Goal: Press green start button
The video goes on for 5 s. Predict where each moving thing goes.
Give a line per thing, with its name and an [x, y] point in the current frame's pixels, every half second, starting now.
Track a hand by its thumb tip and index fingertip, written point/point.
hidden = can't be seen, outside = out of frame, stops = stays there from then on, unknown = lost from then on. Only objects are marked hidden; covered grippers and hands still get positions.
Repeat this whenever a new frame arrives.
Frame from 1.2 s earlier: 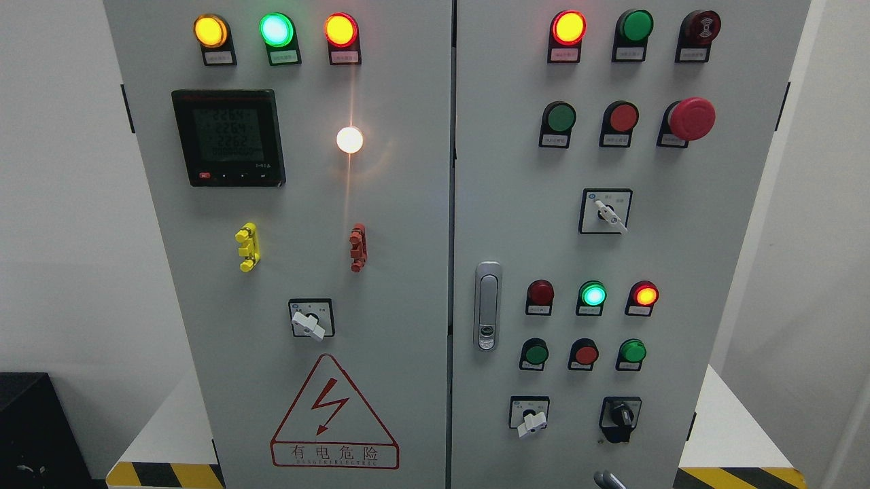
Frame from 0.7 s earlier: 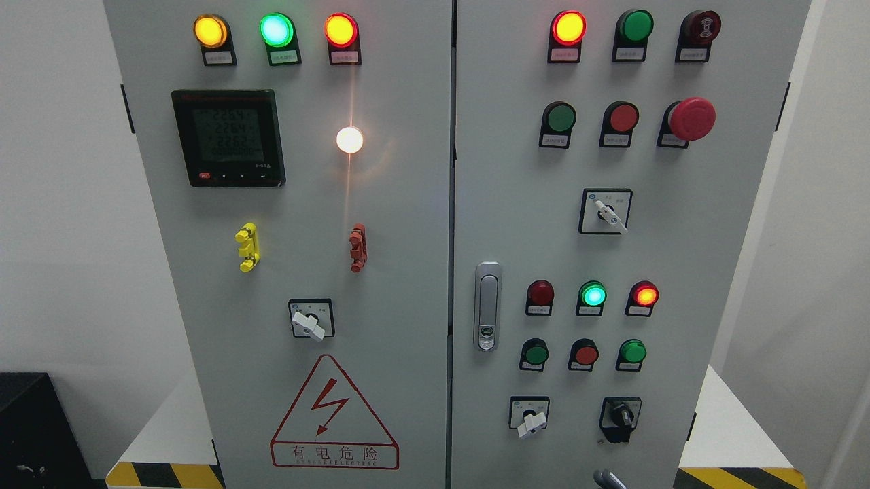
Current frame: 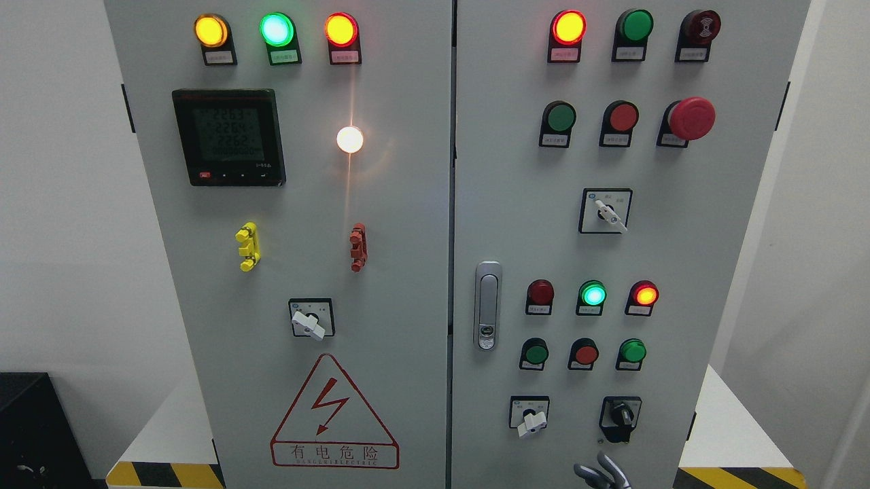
grey robot hand: [549, 488]/[576, 467] [539, 488]/[569, 446] [529, 488]/[562, 424] [522, 482]/[558, 406] [516, 472]/[556, 390] [511, 456]/[550, 372] [507, 439]/[542, 359] [505, 432]/[539, 354] [503, 429]/[537, 352] [503, 429]/[537, 353] [510, 440]/[546, 363]

